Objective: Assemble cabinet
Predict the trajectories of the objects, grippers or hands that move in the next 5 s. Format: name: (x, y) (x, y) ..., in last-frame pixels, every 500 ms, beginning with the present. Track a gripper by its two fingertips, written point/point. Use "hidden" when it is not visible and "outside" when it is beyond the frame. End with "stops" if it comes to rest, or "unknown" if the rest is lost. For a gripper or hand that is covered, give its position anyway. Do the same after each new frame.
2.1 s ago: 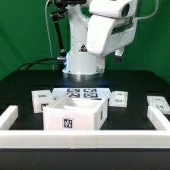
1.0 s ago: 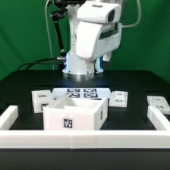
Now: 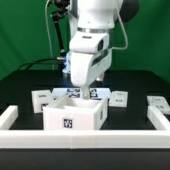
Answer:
white cabinet body: (76, 114) (76, 114) (76, 113) (77, 112) (79, 112) (88, 114) (94, 115) (117, 116) (129, 118) (134, 118) (134, 118)
gripper: (87, 98)/(97, 88) (89, 108)/(99, 96) (91, 110)/(98, 101) (94, 106)/(95, 105) (94, 106)/(95, 105) (97, 105)/(97, 104) (98, 106)/(98, 105) (116, 107)/(116, 107) (132, 110)/(131, 109) (136, 110)/(135, 110) (135, 104)/(132, 97)

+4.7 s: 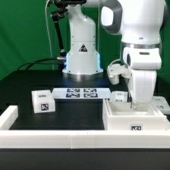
white cabinet door: (159, 105) (159, 105) (159, 105) (159, 105) (159, 105) (159, 105) (159, 105) (158, 105) (154, 99) (146, 94) (139, 93)
gripper: (134, 109)/(133, 108) (133, 95)/(132, 88) (148, 89)/(147, 82) (145, 92)/(144, 85) (158, 96)/(155, 89) (161, 103)/(158, 95) (159, 105)/(157, 99) (158, 103)/(158, 102) (155, 102)/(155, 102) (140, 89)/(140, 88) (133, 89)/(133, 89)

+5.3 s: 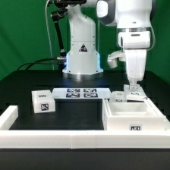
white cabinet door: (135, 92) (135, 93) (136, 95) (137, 98) (137, 99) (139, 102) (141, 105) (144, 109) stops
gripper: (133, 90)/(133, 89) (133, 90)/(132, 89) (135, 92)/(135, 91) (135, 96)/(135, 95) (135, 97)/(135, 96) (138, 102)/(137, 101) (139, 103)/(138, 102) (141, 107)/(140, 106) (140, 107)/(139, 106) (143, 107)/(139, 101) (137, 92)/(132, 83)

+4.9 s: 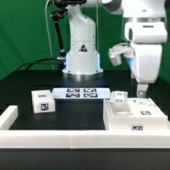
gripper: (140, 96)/(135, 86) (127, 87)/(125, 80) (126, 88)/(126, 80) (108, 89)/(110, 84) (103, 91)/(106, 85) (99, 92)/(103, 85) (97, 92)/(102, 85) (100, 91)/(104, 85) (120, 90)/(124, 84) (120, 97)/(124, 89) (119, 100)/(122, 93)

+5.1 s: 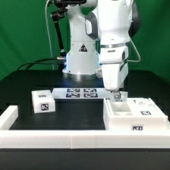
white cabinet door: (118, 99) (117, 99) (116, 98) (114, 94) (112, 91) (112, 90) (113, 90) (115, 90) (114, 90) (113, 91) (114, 93)
gripper: (118, 100)/(121, 94) (118, 98)/(118, 97) (117, 94)/(117, 93) (113, 86)/(113, 85) (113, 87)/(113, 86) (113, 87)/(113, 86) (116, 86)/(116, 85) (115, 86)/(115, 86) (114, 87)/(114, 87) (114, 87)/(114, 87) (114, 90)/(114, 89)

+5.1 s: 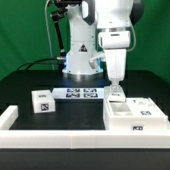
white cabinet door: (114, 94) (114, 94) (115, 94) (115, 94) (115, 95) (115, 95) (116, 96) (118, 98) (118, 99) (119, 102) (121, 106)
gripper: (115, 90)/(115, 90) (115, 91)/(115, 91) (115, 91)/(115, 90) (115, 91)/(114, 90) (115, 91)/(115, 91) (115, 92)/(115, 91) (115, 92)/(115, 91) (117, 94)/(117, 94) (117, 95)/(117, 95) (119, 99)/(118, 98) (120, 103)/(120, 102)

